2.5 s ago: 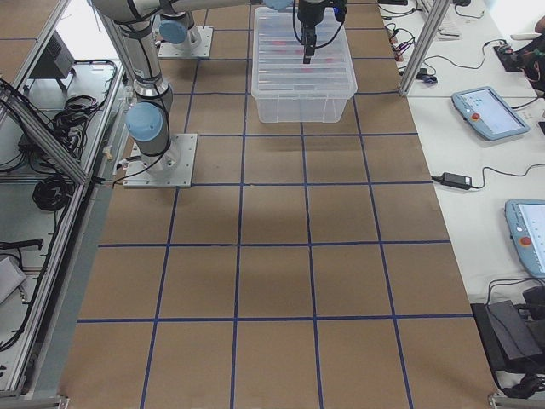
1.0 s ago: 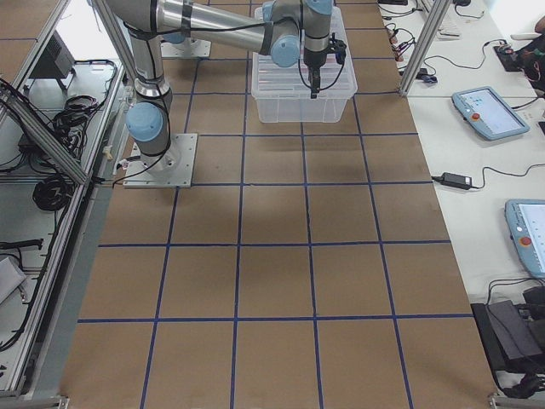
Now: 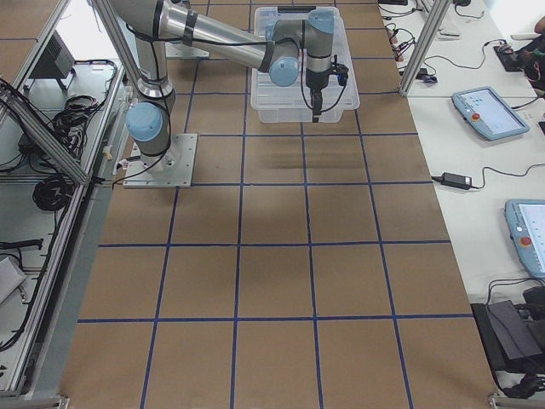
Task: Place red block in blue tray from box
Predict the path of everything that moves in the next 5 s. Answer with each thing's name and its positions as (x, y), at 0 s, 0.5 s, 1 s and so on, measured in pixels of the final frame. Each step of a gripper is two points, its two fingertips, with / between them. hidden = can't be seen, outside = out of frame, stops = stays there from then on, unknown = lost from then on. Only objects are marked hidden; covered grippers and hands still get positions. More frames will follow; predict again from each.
clear plastic box lid: (302, 60) (302, 71) (301, 76) stops
black robot gripper: (315, 122)/(315, 117) (311, 134)/(311, 129) (306, 142)/(307, 137) (306, 141)/(306, 135) (306, 107)/(306, 102) (305, 71)/(305, 66) (302, 70)/(302, 66) stops

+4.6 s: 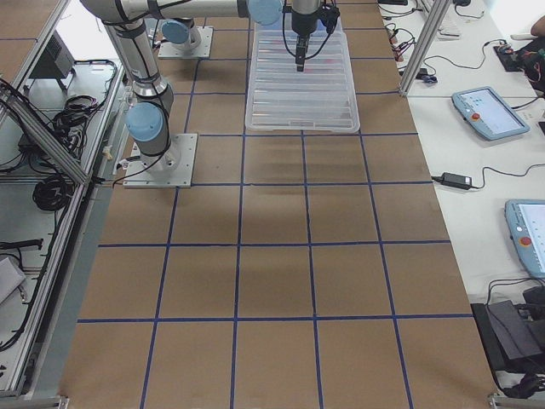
clear plastic box lid: (301, 78) (301, 78) (301, 78) (301, 78) (301, 78) (301, 78) (301, 78) (301, 78) (301, 78) (302, 75) (302, 66)
black robot gripper: (300, 72)/(300, 67) (300, 72)/(300, 67) (300, 72)/(300, 67) (300, 72)/(300, 67) (300, 77)/(300, 73) (300, 101)/(302, 96) (300, 124)/(303, 118) (300, 143)/(304, 138) (297, 156)/(303, 151) (302, 153)/(308, 147) (306, 137)/(311, 131)

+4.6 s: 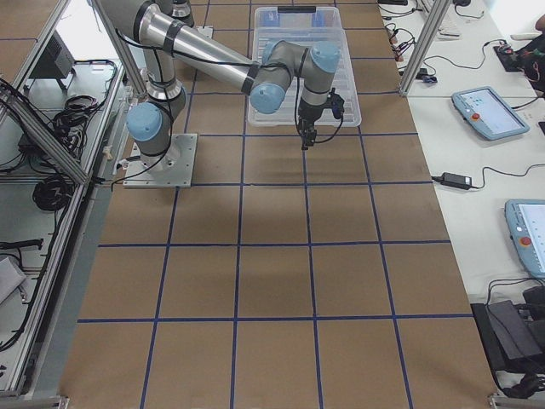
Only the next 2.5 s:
clear plastic box lid: (302, 74) (302, 63) (302, 53) stops
black robot gripper: (304, 150)/(310, 144) (307, 133)/(312, 127) (310, 116)/(314, 110) (308, 97)/(310, 92) (304, 77)/(305, 73) (300, 60)/(300, 55)

